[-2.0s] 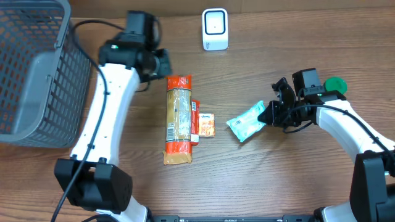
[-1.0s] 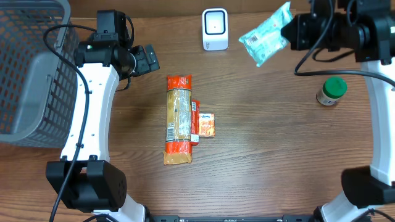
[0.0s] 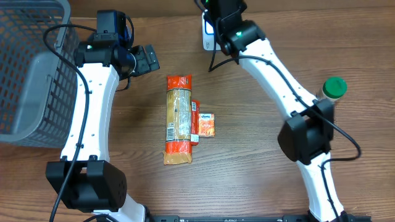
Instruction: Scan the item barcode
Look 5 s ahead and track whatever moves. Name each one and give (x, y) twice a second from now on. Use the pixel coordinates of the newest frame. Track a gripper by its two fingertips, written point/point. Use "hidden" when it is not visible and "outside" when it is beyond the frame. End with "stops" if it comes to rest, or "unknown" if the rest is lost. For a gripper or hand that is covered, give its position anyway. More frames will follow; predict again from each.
teal wipes packet: hidden hidden (213, 19) (214, 23) (215, 27) hidden (262, 78) (278, 118) (279, 120) (283, 122) (299, 126)
robot's right gripper: outside (219, 4)/(220, 3) (215, 17)/(215, 16) (211, 31)/(211, 31) (209, 34)/(209, 33) (228, 17)/(228, 16) (267, 76)/(268, 75) (283, 111)/(300, 103) (276, 93)/(279, 93) (270, 123)/(270, 123) (287, 123)/(288, 123)

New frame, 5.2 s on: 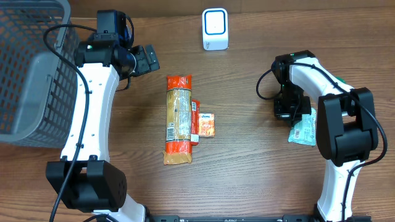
teal wipes packet: (304, 126) (310, 125) stops
small orange tissue pack: (206, 125) (206, 125) (206, 125) (206, 125) (206, 125) (206, 125) (211, 124) (241, 112) (271, 101) (273, 103) (268, 108)
robot's right gripper: (292, 125)/(293, 125) (303, 123)/(304, 123) (261, 92)/(282, 94) (225, 102)/(226, 102) (211, 125)/(212, 125) (212, 122)/(217, 122) (213, 127)/(213, 127) (235, 113)/(235, 113) (278, 105)/(278, 105) (283, 107)/(283, 107) (269, 112)/(269, 112)

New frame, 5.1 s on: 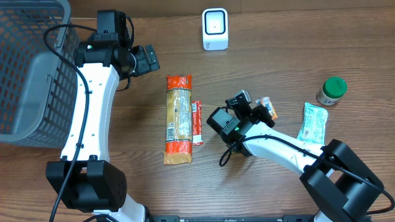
small orange tissue pack: (267, 109) (266, 110) (265, 113) (265, 114) (265, 115) (264, 115) (264, 115) hidden (262, 115) stops
robot's right gripper: (268, 110)/(268, 110) (267, 112)/(267, 112) (264, 116)/(266, 114) (261, 117)/(268, 112) (249, 109)/(272, 98) (254, 118)/(278, 111) (259, 117)/(275, 112) (259, 117)/(272, 113) (255, 114)/(267, 110) (250, 108)/(267, 104) (226, 96)/(247, 94)

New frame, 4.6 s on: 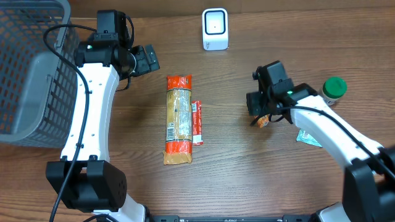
thin red sachet: (197, 123) (197, 123) (197, 122) (197, 122) (199, 122) (207, 122) (207, 122) (207, 122) (207, 122) (211, 104) (216, 82)
robot's right gripper: (248, 102)/(266, 99) (225, 98)/(239, 97) (203, 133)/(207, 133) (195, 139)/(197, 139) (206, 138)/(207, 138) (220, 129)/(223, 128) (212, 136)/(221, 134) (215, 136)/(222, 133) (215, 134)/(221, 132) (227, 130)/(227, 130) (229, 115)/(229, 115)

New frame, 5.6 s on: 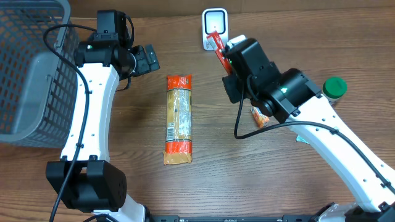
thin red sachet: (222, 55) (211, 33) (218, 18) (229, 24) (227, 24) (226, 29) (225, 28) (227, 31) (229, 34) stops
robot's right gripper: (235, 76)/(235, 76) (228, 52)/(228, 52) (232, 30)/(232, 30) (244, 36)/(244, 36) (239, 33)/(239, 33) (237, 38)/(237, 38) (237, 37)/(237, 37) (238, 37)/(238, 37) (239, 45)/(239, 45) (238, 45)/(238, 45) (235, 49)/(235, 49)

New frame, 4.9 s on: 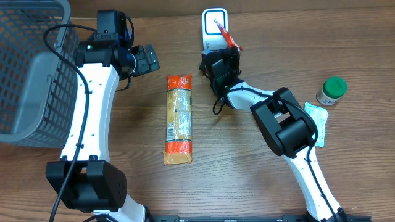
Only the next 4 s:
thin red sachet: (228, 35) (225, 32) (222, 29) (228, 27) (244, 15) (263, 17) (283, 64) (300, 104) (297, 107)
robot's right gripper: (235, 49)/(235, 49) (232, 40)/(232, 40) (232, 36)/(232, 36) (244, 35)/(244, 35) (247, 22)/(247, 22) (276, 27)/(276, 27) (299, 87)/(299, 87) (301, 108)/(311, 107) (283, 108)/(296, 109)

